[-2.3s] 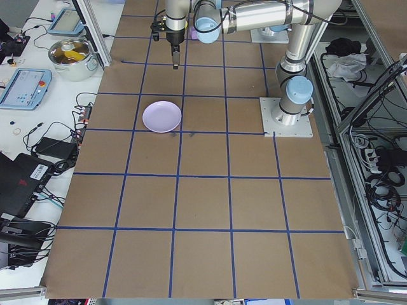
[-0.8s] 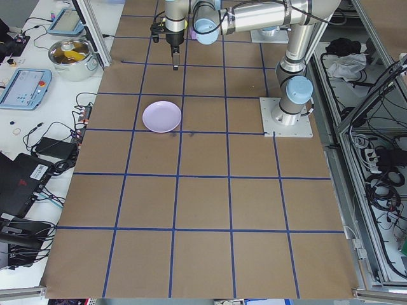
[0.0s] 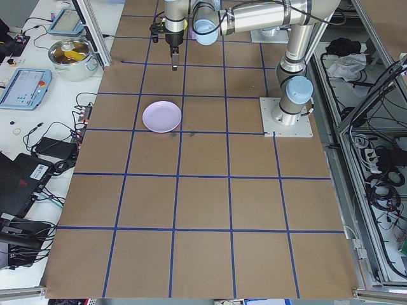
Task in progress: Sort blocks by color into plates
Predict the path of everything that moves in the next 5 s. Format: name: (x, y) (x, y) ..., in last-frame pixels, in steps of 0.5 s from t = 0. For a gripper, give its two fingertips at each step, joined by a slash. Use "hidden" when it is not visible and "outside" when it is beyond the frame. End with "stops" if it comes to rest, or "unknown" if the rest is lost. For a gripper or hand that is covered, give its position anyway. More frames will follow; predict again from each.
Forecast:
purple block: (195, 33) (195, 33) (195, 33) (195, 33) (195, 33) (195, 33) (195, 33) (196, 32) (197, 36) (199, 46) (200, 55)
robot's right gripper: (202, 18)/(202, 17) (194, 6)/(195, 5) (175, 11)/(175, 6) (179, 22)/(179, 14) (186, 18)/(184, 9) (199, 29)/(196, 22) (198, 32)/(193, 24) (196, 33)/(196, 33) (197, 29)/(197, 29) (201, 40)/(201, 39) (201, 56)/(201, 52)

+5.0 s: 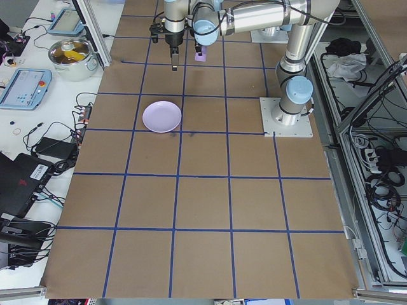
purple block: (200, 55) (200, 59) (199, 63) (198, 67) (198, 67) (198, 67) (198, 67) (198, 67) (198, 67) (197, 66) (190, 66)
robot's left gripper: (175, 70)/(173, 58) (174, 71)/(173, 58) (172, 73)/(171, 60) (172, 69)/(171, 56) (181, 58)/(180, 46) (192, 60)/(190, 49) (199, 64)/(197, 53) (202, 69)/(200, 59) (202, 67)/(202, 67) (201, 65)/(201, 65) (196, 62)/(196, 62)
robot's right gripper: (201, 55)/(201, 52) (200, 66)/(199, 56) (196, 63)/(195, 54) (184, 32)/(181, 24) outside outside stops

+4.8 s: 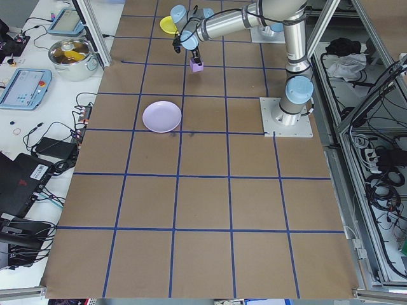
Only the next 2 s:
purple block: (196, 65) (178, 69) (172, 87) (166, 105) (160, 121)
robot's left gripper: (200, 63)/(200, 63) (182, 67)/(182, 67) (170, 94)/(170, 94) (161, 111)/(164, 97) (158, 111)/(161, 98)

